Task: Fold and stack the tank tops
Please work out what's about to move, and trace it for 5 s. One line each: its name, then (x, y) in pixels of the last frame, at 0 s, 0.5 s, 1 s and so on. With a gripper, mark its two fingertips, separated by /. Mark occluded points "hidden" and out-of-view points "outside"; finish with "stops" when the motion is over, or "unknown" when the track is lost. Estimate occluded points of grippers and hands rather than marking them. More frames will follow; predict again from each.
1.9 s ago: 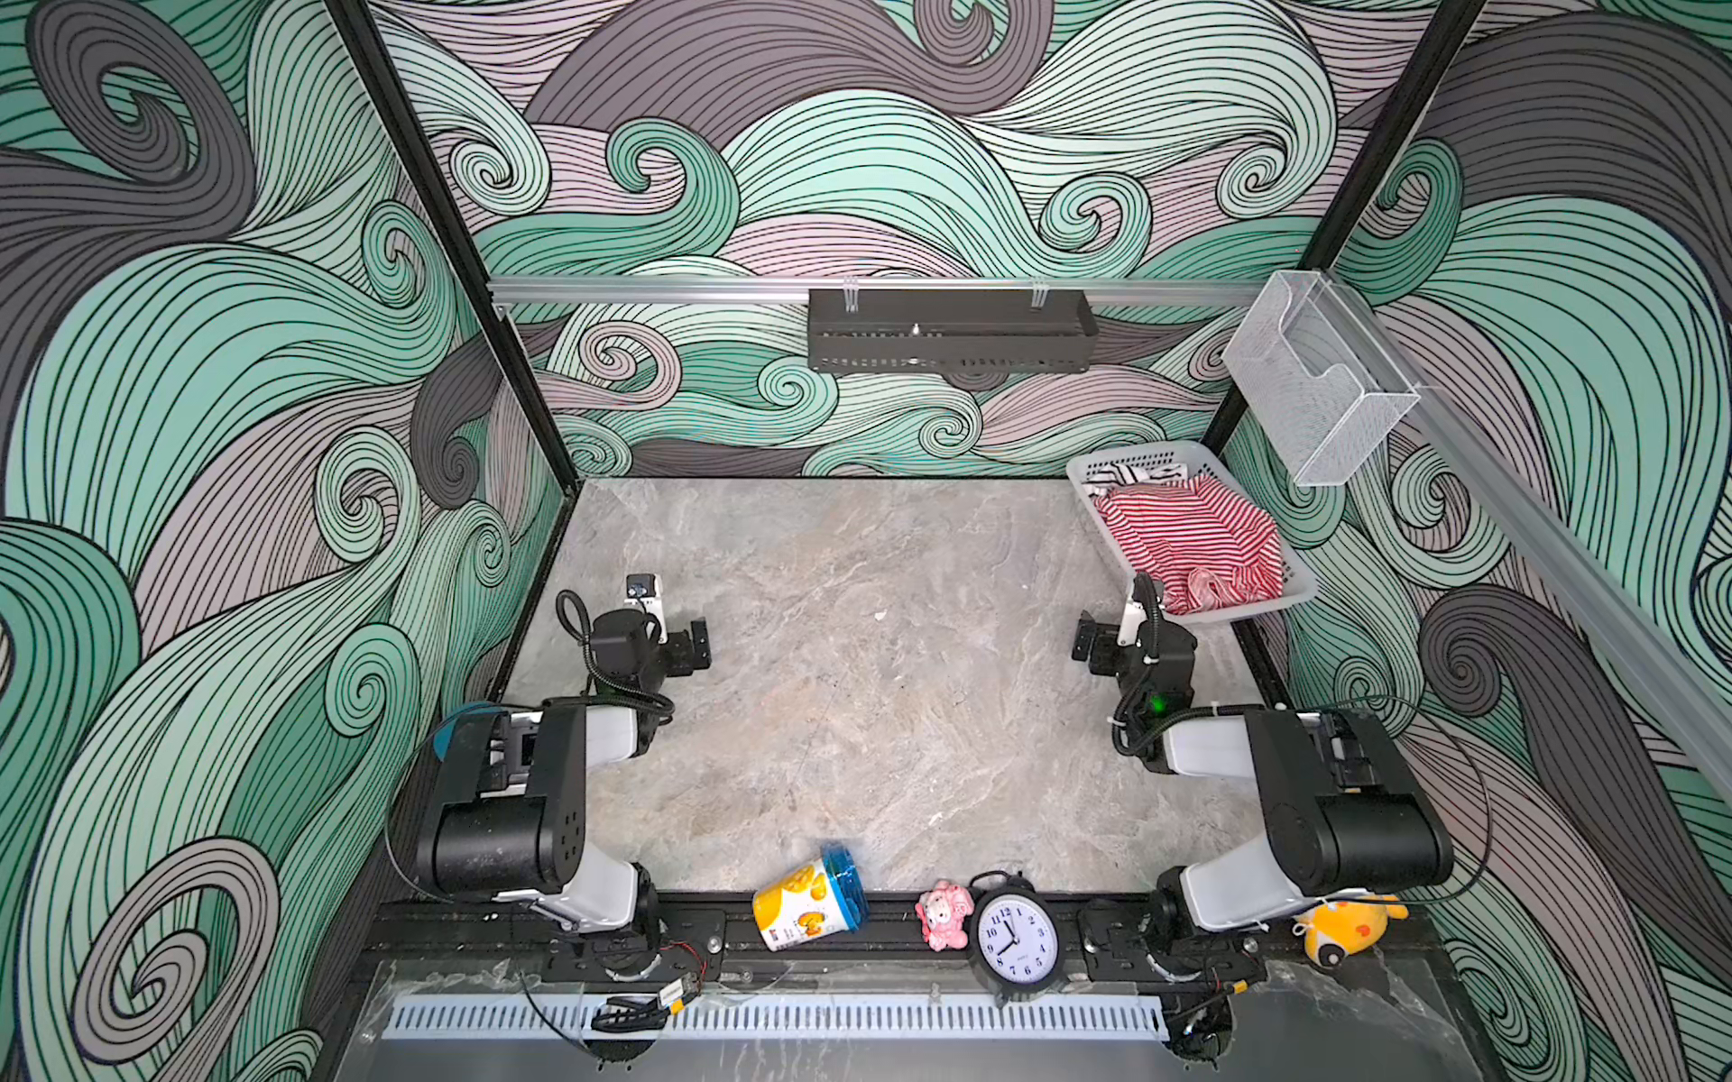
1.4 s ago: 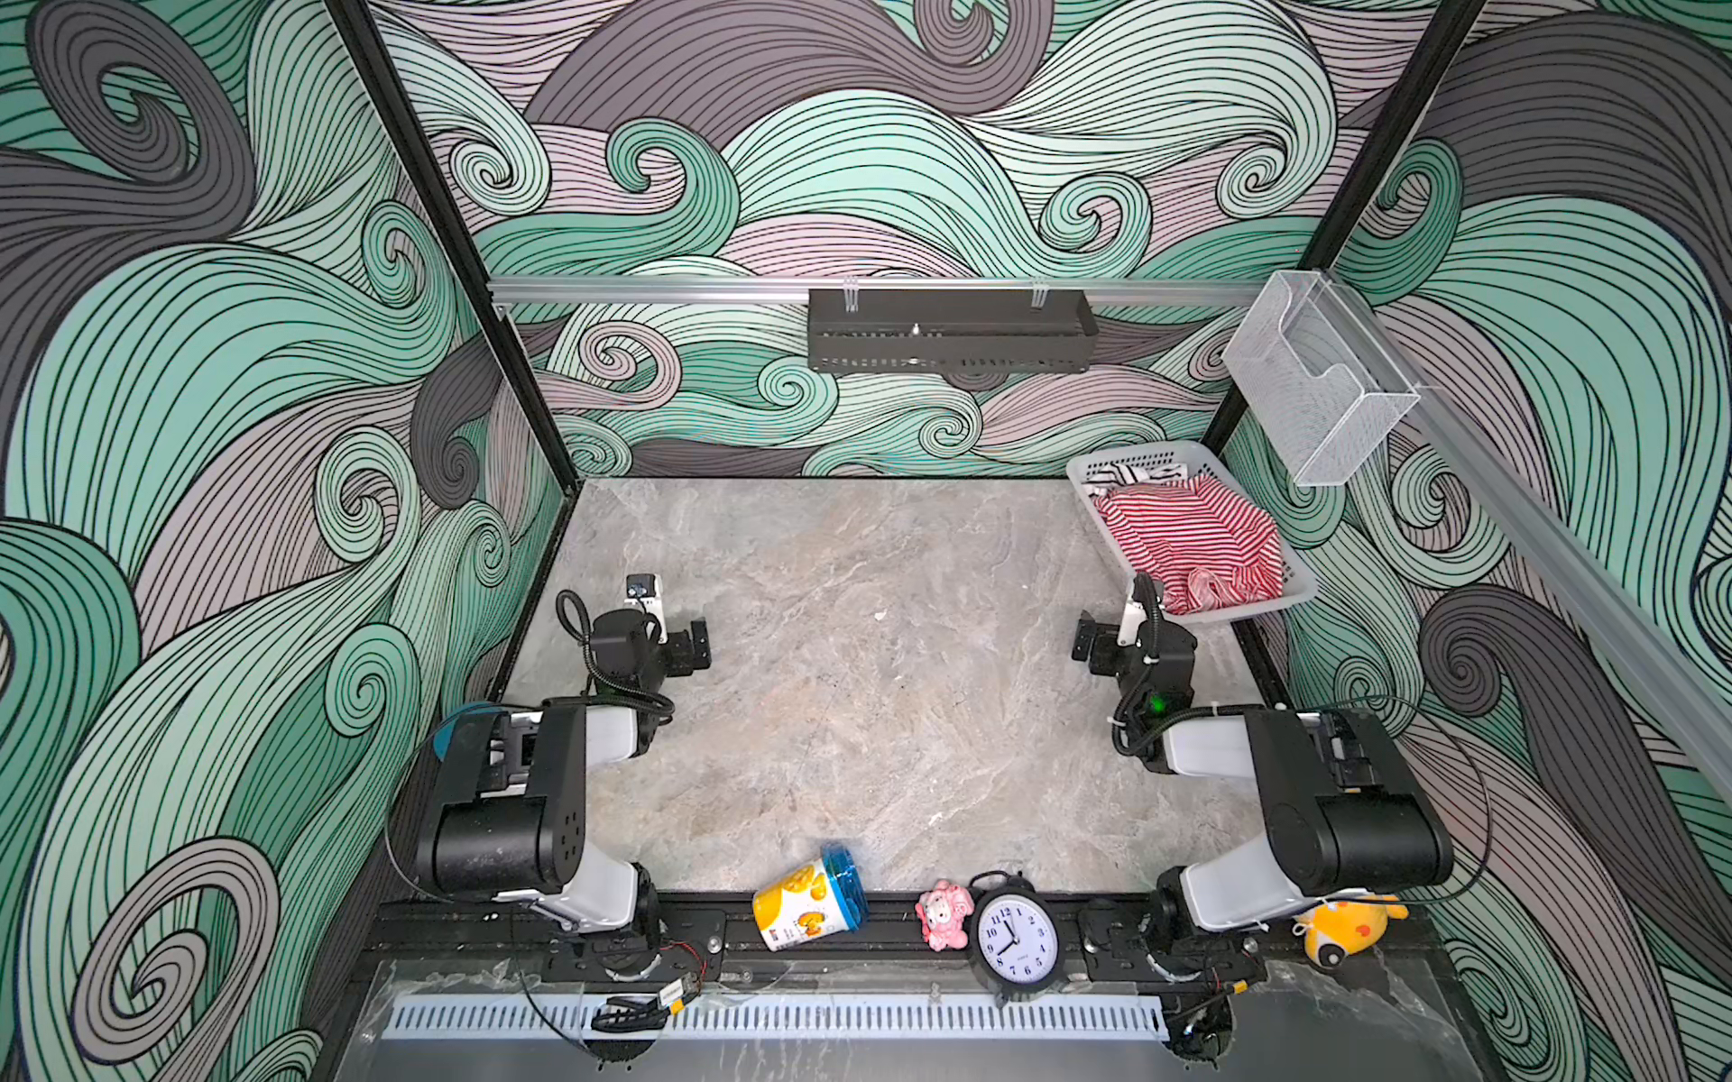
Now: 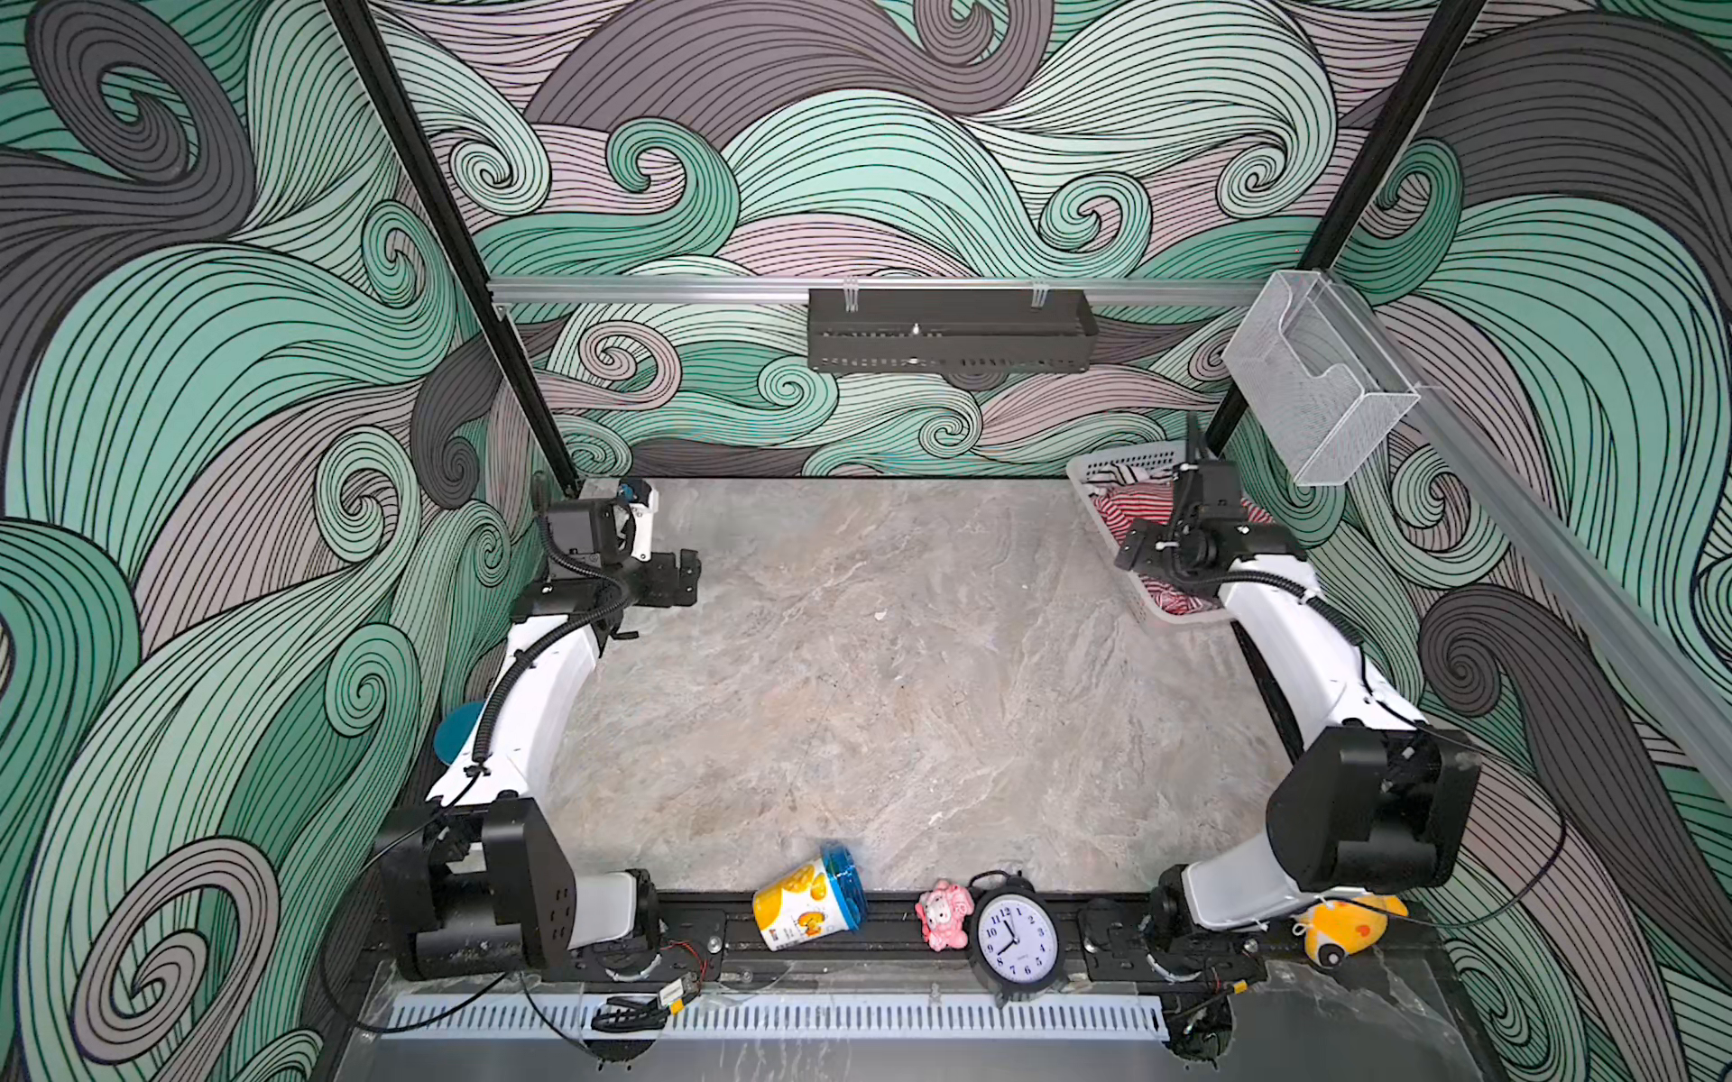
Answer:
robot's left gripper: (632, 561)/(697, 564) (647, 618)/(708, 625) (649, 624)/(708, 630) stops
robot's right gripper: (1130, 554)/(1200, 580) (1178, 572)/(1250, 592) (1158, 578)/(1222, 603) (1141, 577)/(1194, 603) (1162, 563)/(1212, 590) (1170, 552)/(1210, 573) (1182, 570)/(1183, 570) (1186, 531)/(1219, 550) (1165, 570)/(1203, 591) (1180, 590)/(1194, 598) (1201, 561)/(1202, 562)

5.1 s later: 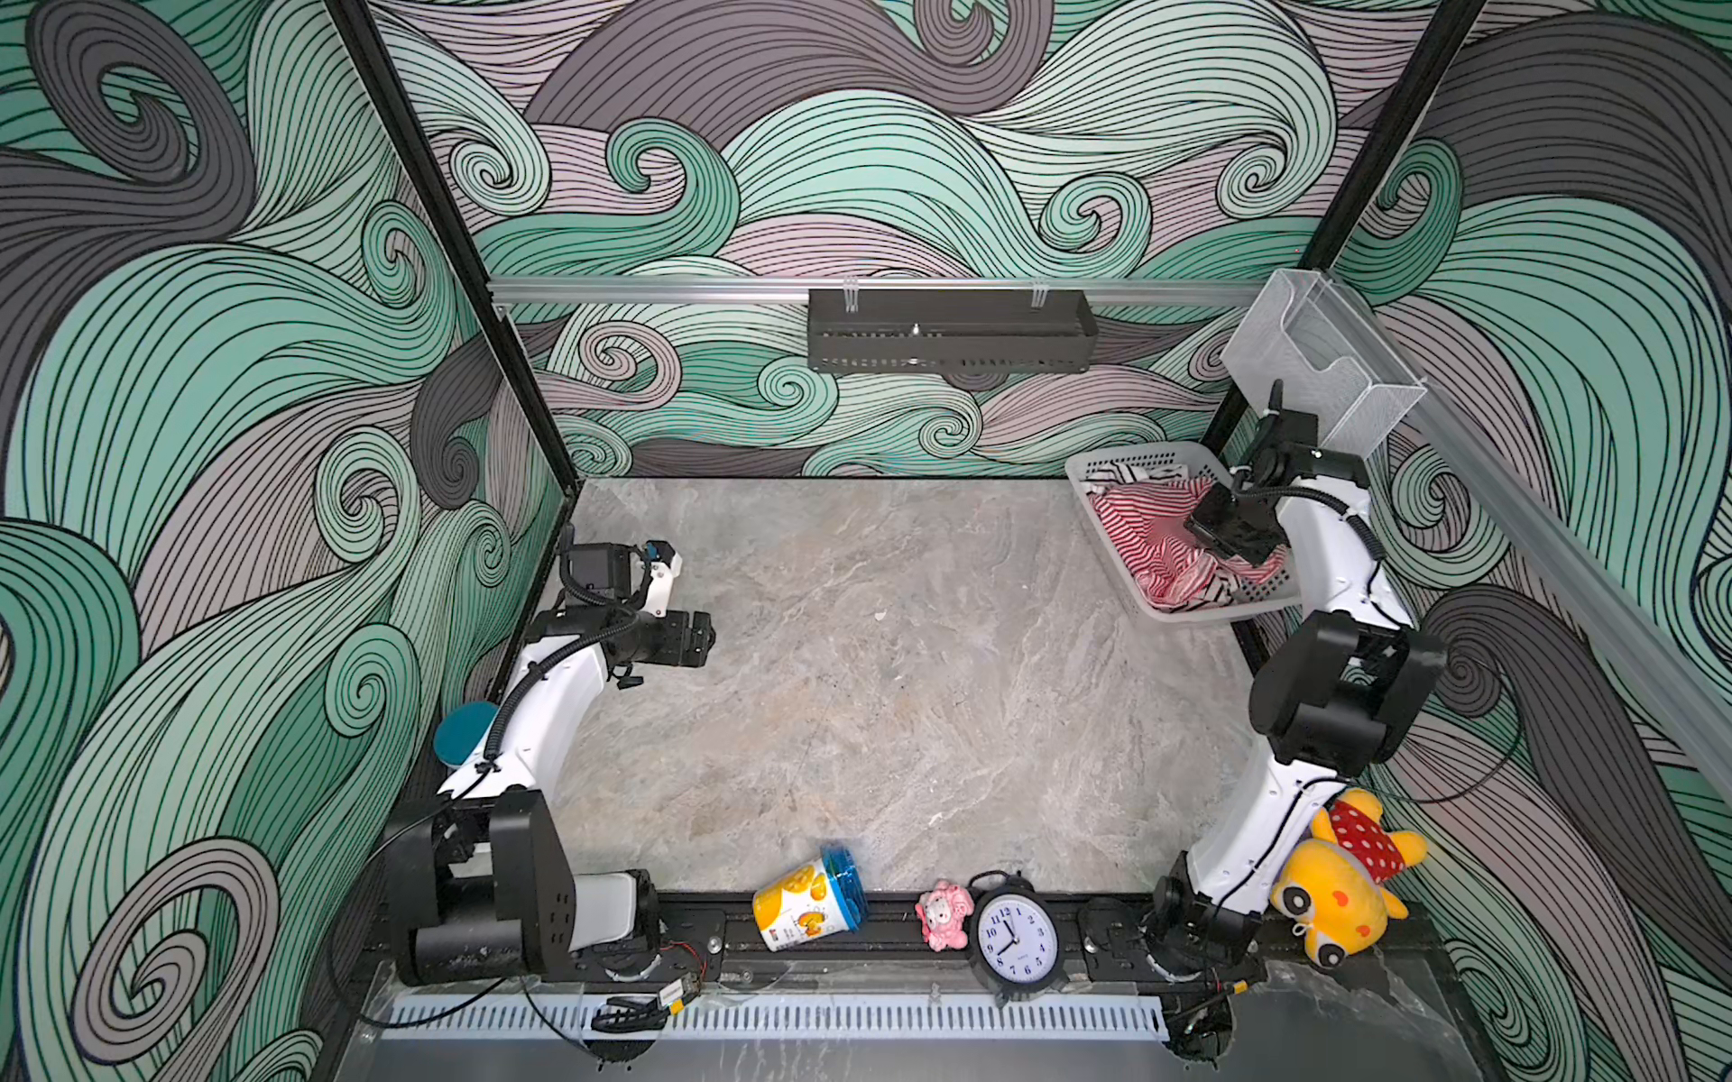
red and white striped tank top: (1185, 541) (1173, 517) (1130, 510) (1020, 530) (895, 541) (839, 563) (836, 598) stops
robot's left gripper: (655, 632)/(713, 636) (655, 632)/(713, 636) (656, 632)/(713, 636) (656, 632)/(713, 636) (656, 633)/(713, 637) (659, 637)/(716, 641) (685, 657)/(739, 664) (706, 665)/(751, 675) (682, 672)/(731, 683) (632, 678)/(685, 673) (642, 688)/(689, 678)
robot's right gripper: (1206, 543)/(1206, 544) (1218, 465)/(1219, 466) (1158, 377)/(1159, 378) (1041, 354)/(1041, 354) (895, 363)/(896, 363) (864, 513)/(864, 514) (877, 645)/(894, 644) (865, 643)/(876, 643) (844, 702)/(850, 702) (758, 698)/(764, 699) (704, 676)/(711, 679)

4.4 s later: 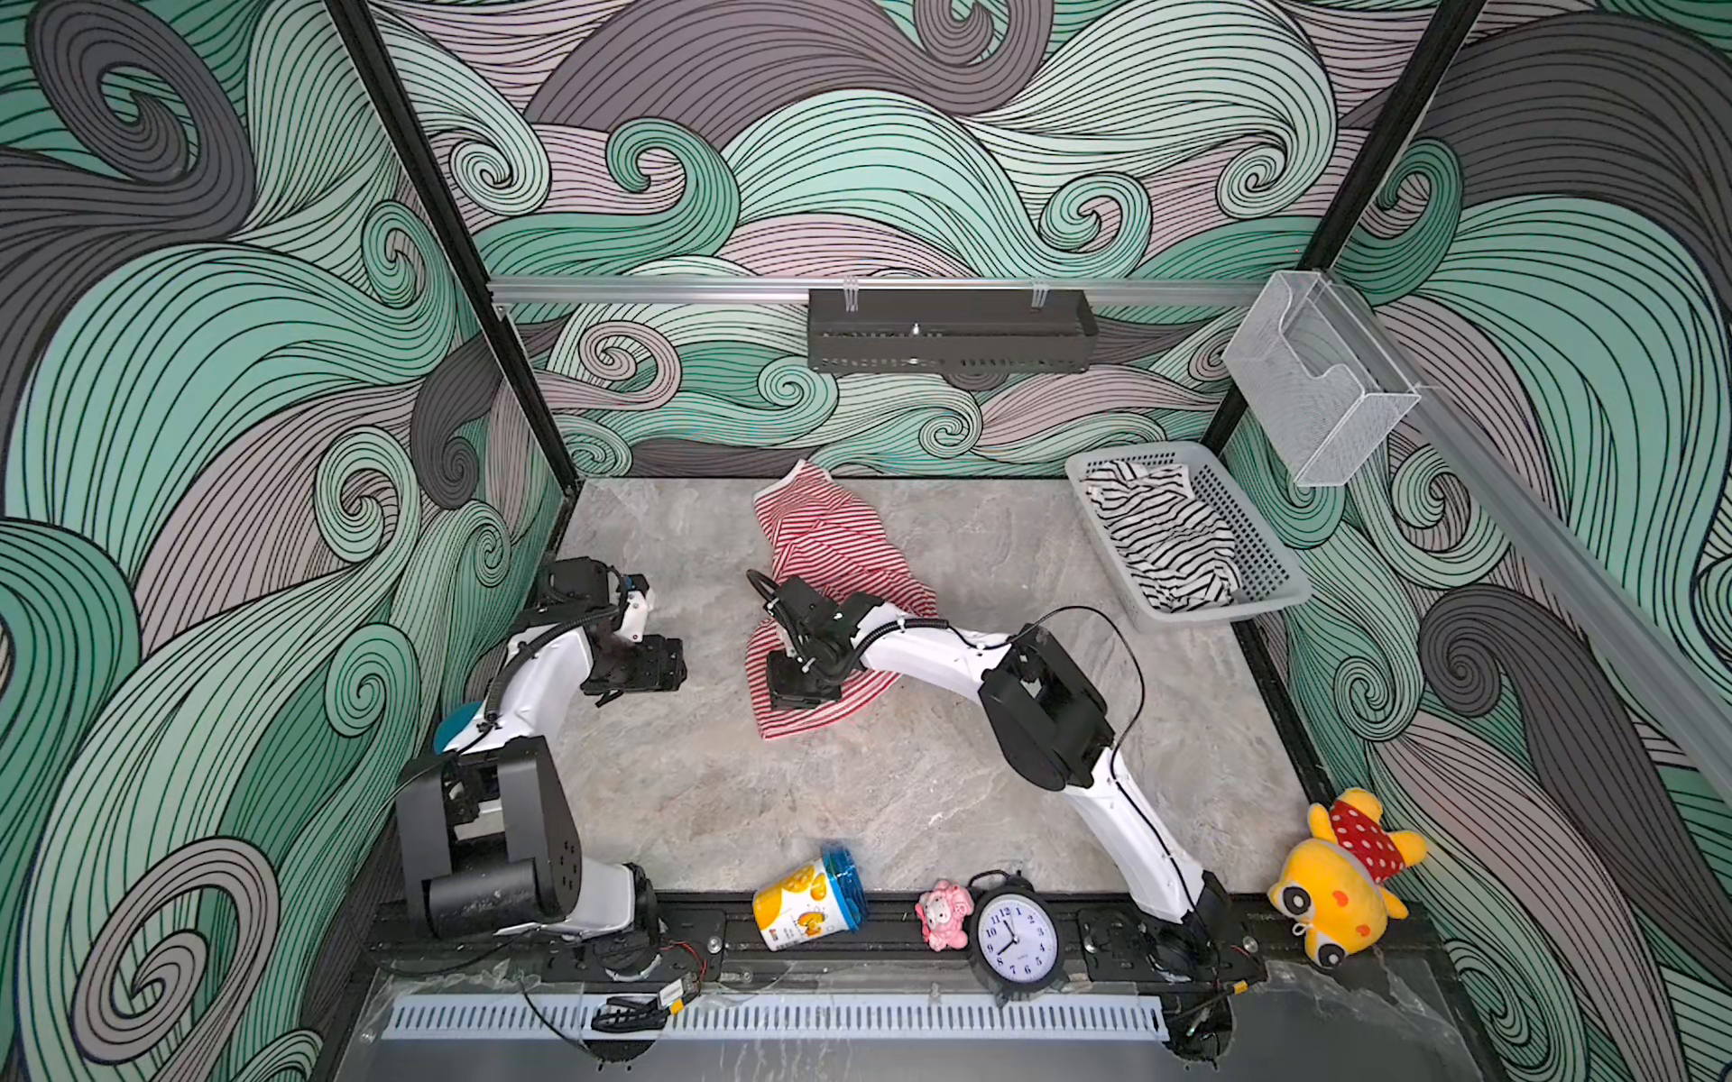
robot's left gripper: (634, 676)/(687, 673) (637, 684)/(687, 675) (675, 696)/(711, 687) (694, 708)/(728, 703) (699, 709)/(726, 706) (708, 708)/(717, 708) (712, 702)/(713, 702) stops
robot's right gripper: (777, 705)/(783, 706) (701, 678)/(708, 680) (775, 654)/(798, 662) (873, 673)/(895, 683) (875, 666)/(888, 672) (889, 665)/(899, 670) (932, 678)/(949, 689) (921, 673)/(937, 684) (913, 679)/(930, 683) (926, 671)/(944, 674) (938, 665)/(956, 668)

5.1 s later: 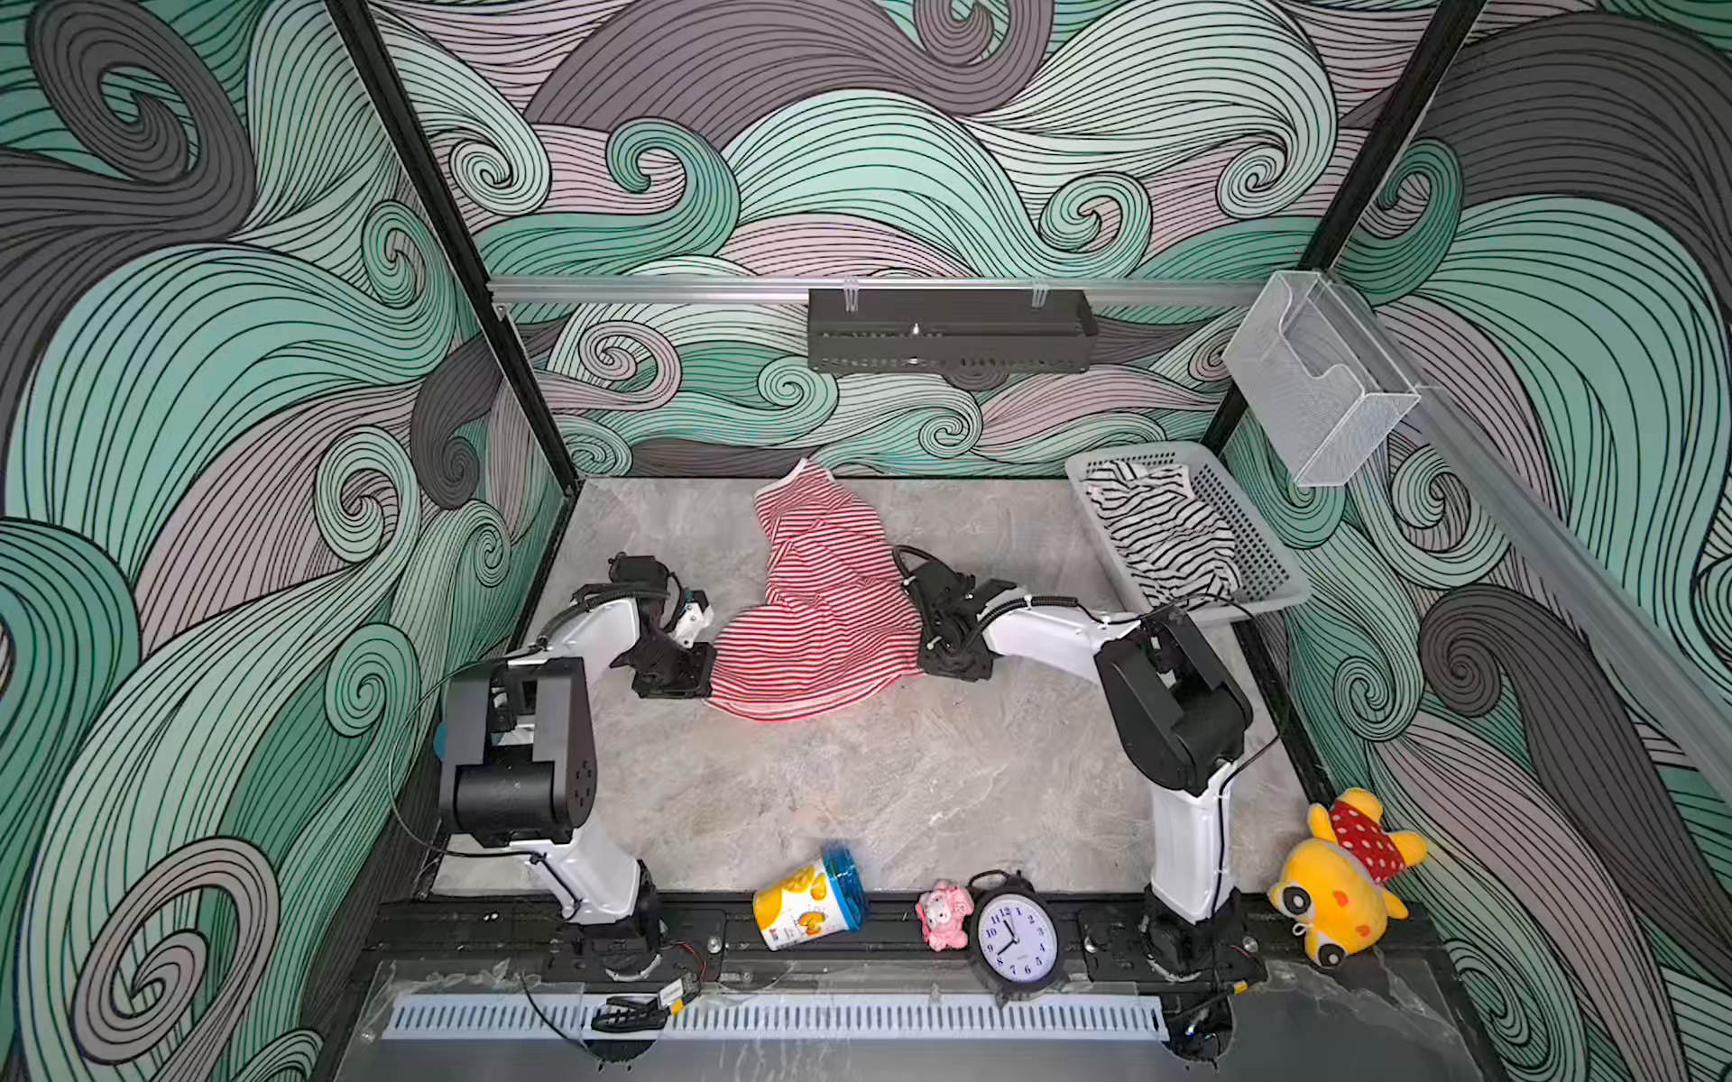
red and white striped tank top: (820, 606) (817, 606) (817, 606) (817, 609) (817, 609) (827, 592) (838, 571) (850, 551) (857, 575) (863, 611) (861, 568)
robot's left gripper: (707, 693)/(707, 693) (684, 687)/(685, 687) (685, 687)/(685, 687) (685, 690)/(686, 690) (687, 690)/(688, 690) (688, 691)/(688, 691) (688, 667)/(688, 667) (680, 537)/(680, 537) (644, 472)/(645, 472) (615, 488)/(615, 489) (662, 442)/(663, 442)
robot's right gripper: (940, 664)/(958, 667) (953, 658)/(969, 659) (946, 655)/(955, 655) (940, 655)/(951, 656) (945, 651)/(955, 652) (941, 648)/(949, 650) (962, 648)/(962, 648) (1020, 532)/(1020, 532) (1120, 494)/(1121, 494) (1219, 489)/(1220, 489) (1058, 442)/(1059, 442)

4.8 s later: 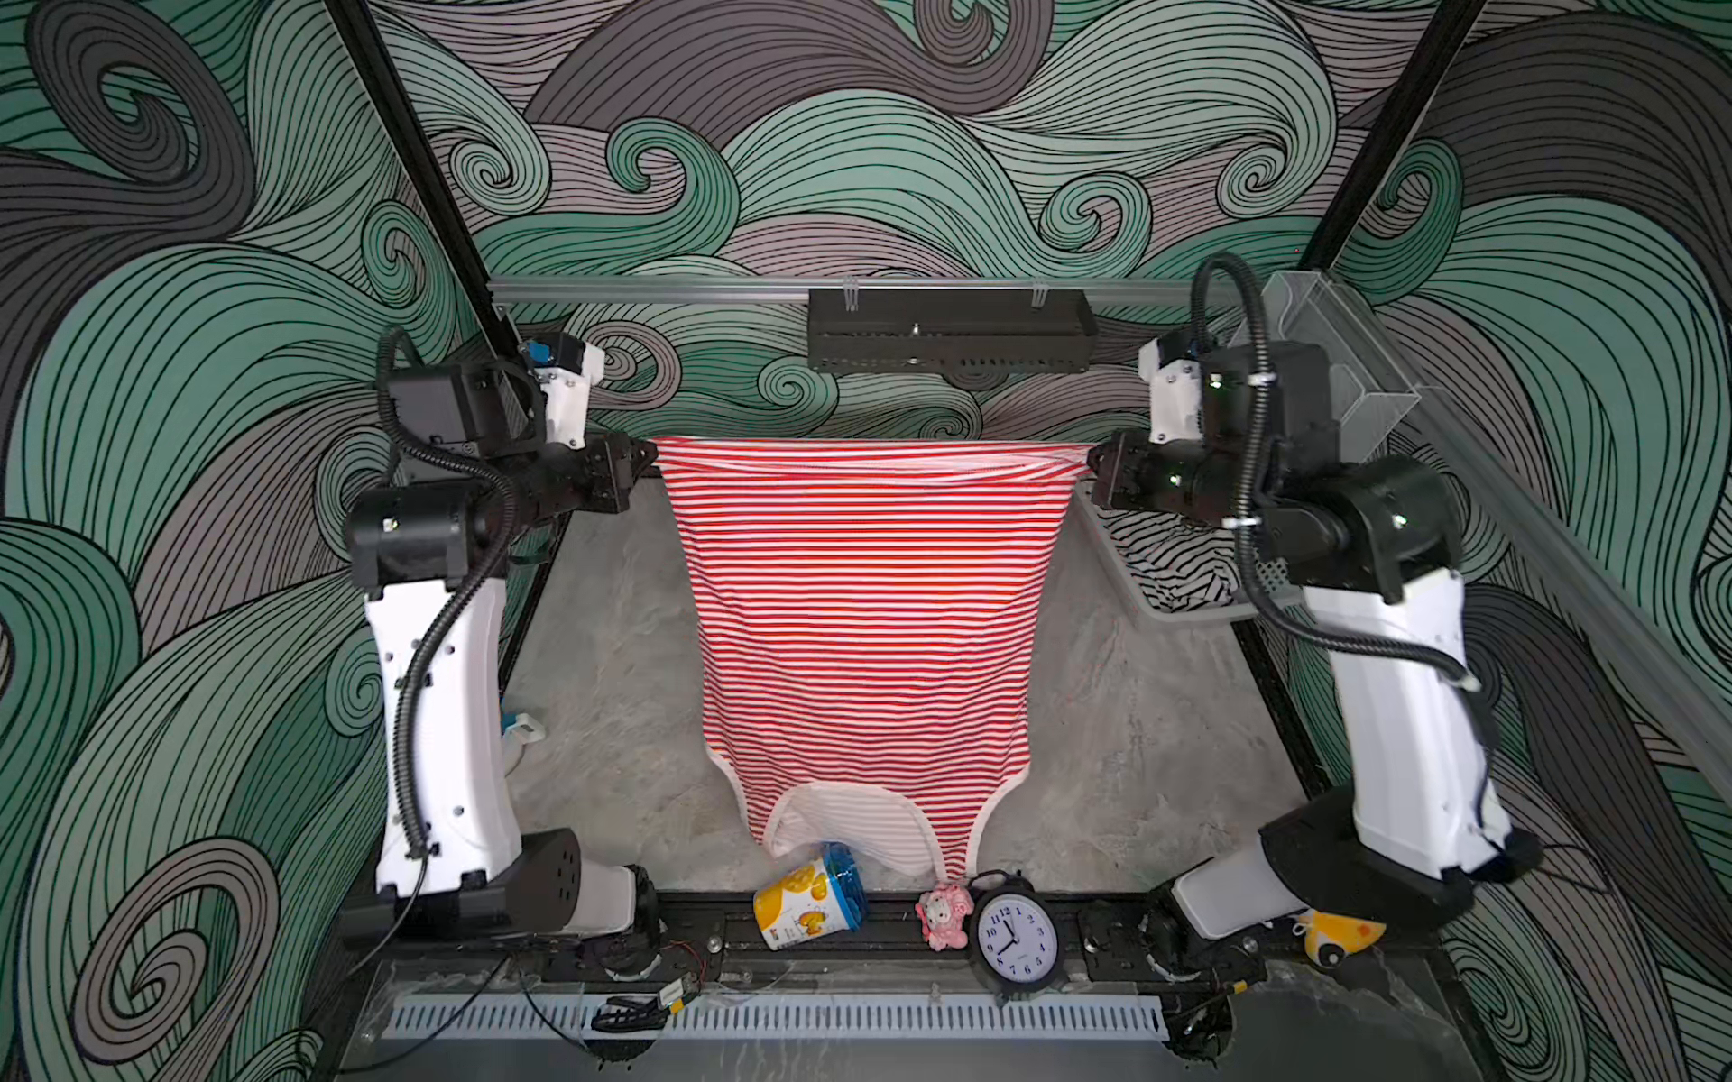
red and white striped tank top: (866, 633) (853, 471) (858, 502) (866, 591) (864, 623) (866, 648) (869, 660) stops
robot's left gripper: (646, 449)/(647, 449) (652, 374)/(652, 374) (689, 535)/(689, 535) (707, 678)/(708, 678) (706, 736)/(707, 736) (705, 768)/(709, 770) (693, 782)/(703, 789) (721, 729)/(731, 736) (725, 758)/(735, 765) (719, 765)/(728, 773) (738, 682)/(748, 691)
robot's right gripper: (1098, 456)/(1099, 456) (1064, 392)/(1064, 392) (1047, 518)/(1047, 518) (1037, 665)/(1037, 665) (1026, 714)/(1026, 714) (1021, 761)/(1022, 761) (1018, 776)/(1041, 780) (997, 761)/(1011, 764) (1008, 797)/(1018, 799) (1006, 787)/(1018, 790) (984, 772)/(997, 776)

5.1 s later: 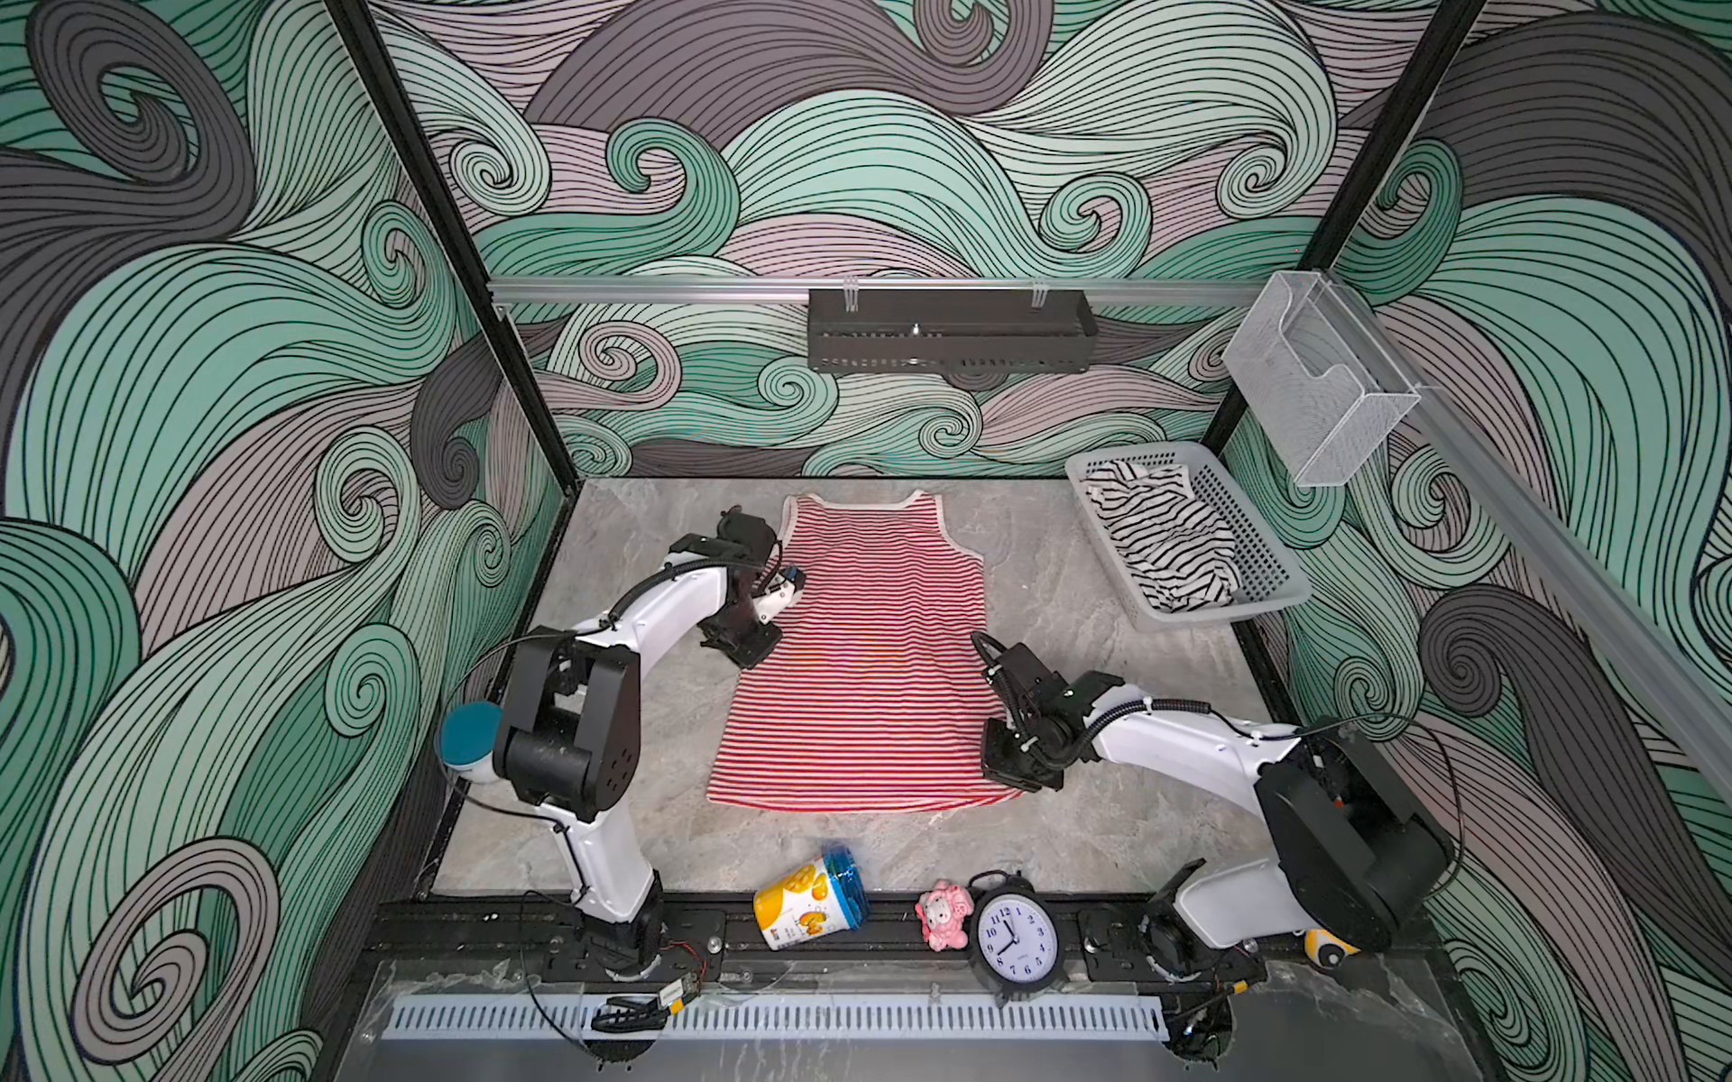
robot's left gripper: (746, 654)/(756, 663) (782, 564)/(793, 572) (763, 571)/(774, 579) (708, 612)/(721, 619) (701, 654)/(716, 660) (721, 580)/(735, 584) (717, 598)/(730, 603) (720, 637)/(733, 642) (718, 638)/(732, 643) (711, 654)/(727, 661) (738, 700)/(755, 715)
robot's right gripper: (985, 775)/(998, 779) (984, 773)/(998, 778) (984, 753)/(1000, 758) (987, 660)/(1004, 664) (978, 594)/(995, 598) (928, 666)/(947, 669) (934, 693)/(953, 697) (981, 635)/(1000, 641) (986, 628)/(1006, 633) (1019, 691)/(1054, 703) (1026, 740)/(1058, 757)

